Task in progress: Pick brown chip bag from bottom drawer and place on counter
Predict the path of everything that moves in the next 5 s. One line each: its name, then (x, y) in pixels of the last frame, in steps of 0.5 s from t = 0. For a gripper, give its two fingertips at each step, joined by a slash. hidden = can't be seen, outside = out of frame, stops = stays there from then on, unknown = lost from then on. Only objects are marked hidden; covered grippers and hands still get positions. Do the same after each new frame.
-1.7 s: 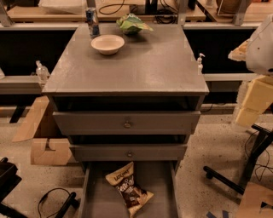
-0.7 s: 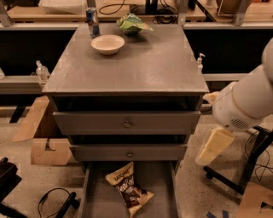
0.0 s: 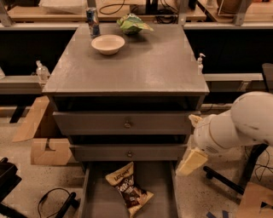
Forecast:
robot gripper: (179, 173)/(190, 116) (174, 179)/(187, 126) (168, 185)/(184, 135) (163, 192)/(181, 146) (160, 201)/(179, 160) (158, 202)/(177, 162) (153, 204)/(172, 166) (147, 207)/(165, 173) (145, 209)/(163, 177) (134, 210)/(152, 178) (125, 210)/(141, 181)

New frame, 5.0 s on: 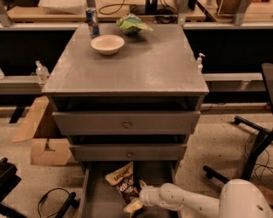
brown chip bag: (129, 190) (126, 192) (124, 192) (124, 192) (123, 192) (126, 192) (132, 192) (139, 188) (145, 178) (144, 175) (146, 167)
robot gripper: (125, 210)/(141, 181) (124, 203)/(133, 186) (124, 200)/(131, 188) (124, 199)/(130, 188) (124, 198)/(130, 189) (128, 198)/(134, 189) (135, 197)/(140, 188) (142, 193)/(147, 184) (148, 181)/(153, 172) (146, 180)/(152, 170) (148, 172)/(155, 163)

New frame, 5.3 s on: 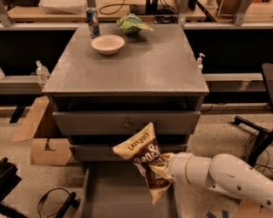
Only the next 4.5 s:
brown chip bag: (148, 161) (148, 140) (149, 125) (152, 100) (154, 69) (154, 41) (146, 20) (149, 20) (149, 22) (147, 24)
robot gripper: (151, 166)/(158, 158) (151, 146)/(160, 138) (152, 131)/(161, 122) (154, 107)/(164, 98) (155, 74)/(165, 65) (153, 45)/(162, 36) (144, 26)/(153, 18) (147, 25)/(156, 18) (147, 26)/(155, 19) (145, 27)/(154, 20)

